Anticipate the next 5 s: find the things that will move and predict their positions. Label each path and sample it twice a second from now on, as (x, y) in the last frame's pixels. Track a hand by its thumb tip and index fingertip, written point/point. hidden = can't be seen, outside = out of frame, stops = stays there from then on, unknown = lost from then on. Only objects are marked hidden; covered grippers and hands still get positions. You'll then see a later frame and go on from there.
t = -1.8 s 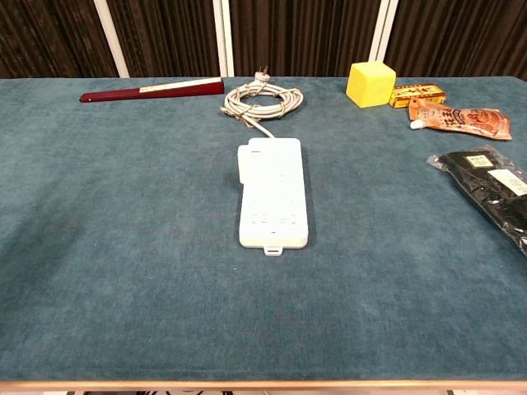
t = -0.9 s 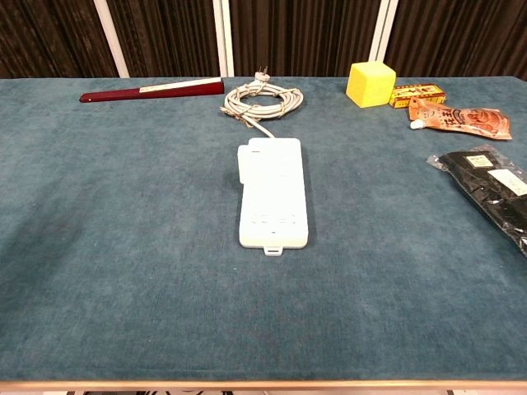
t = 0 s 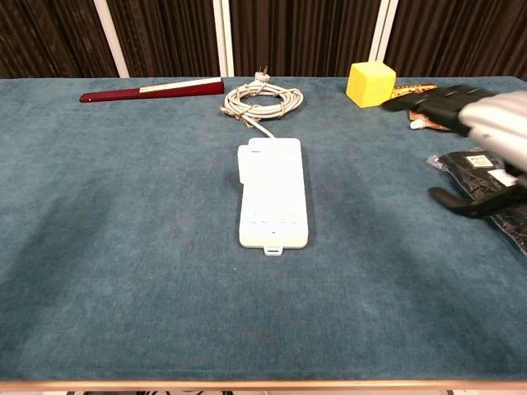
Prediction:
left robot hand: outside (53, 146)/(75, 36) (108, 129)/(136, 25) (159, 123)/(188, 26) (194, 134)/(227, 46) (215, 155)/(247, 79) (234, 173)/(264, 106) (250, 180)/(275, 125) (255, 181)/(274, 138) (256, 185)/(272, 147) (258, 186)/(272, 150)
right robot hand: (431, 191)/(383, 105) (357, 242)/(308, 172) (313, 273)/(267, 212) (299, 275)/(256, 218) (296, 280)/(256, 223) (298, 284)/(258, 227) (299, 284)/(259, 231) (300, 284)/(260, 233) (303, 284)/(263, 235) (307, 283)/(269, 234) (311, 281)/(272, 232)

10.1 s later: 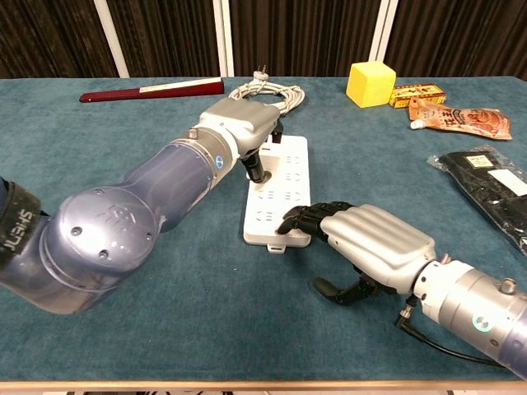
white charger plug: (263, 162) (257, 163) (259, 162) (261, 161) (265, 160) (269, 159) (267, 158) (271, 155) (279, 146) (259, 101) (217, 123)
left robot hand: (268, 176)/(277, 144) (262, 178)/(271, 145) (265, 177)/(273, 144) (266, 175)/(273, 143) (269, 174)/(277, 142) (272, 172)/(280, 141) (270, 170)/(278, 140) (275, 167)/(282, 137) (282, 156)/(287, 127) (264, 113)/(268, 81) (221, 133)/(225, 103)
right robot hand: (315, 281)/(278, 232) (313, 282)/(277, 232) (314, 283)/(278, 233) (314, 284)/(278, 233) (315, 285)/(278, 234) (313, 285)/(278, 234) (312, 285)/(276, 235) (310, 285)/(275, 235) (307, 286)/(274, 235) (311, 283)/(275, 232) (310, 266)/(274, 214)

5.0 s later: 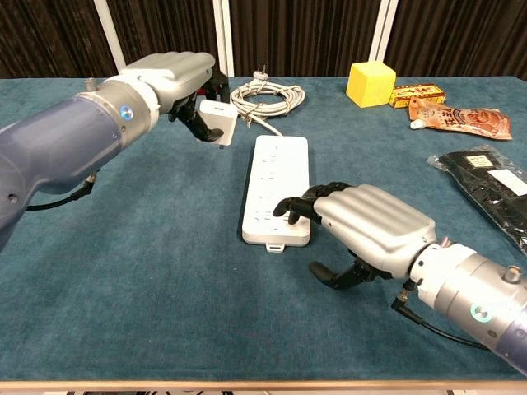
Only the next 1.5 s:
white charger plug: (217, 123) (176, 151) (117, 188) (119, 188)
left robot hand: (221, 133)/(225, 103) (178, 163)/(185, 133) (147, 166)/(166, 91) (63, 179)/(78, 84)
right robot hand: (310, 266)/(274, 214) (319, 227)/(278, 173) (349, 187)/(314, 121) (520, 143)/(501, 52)

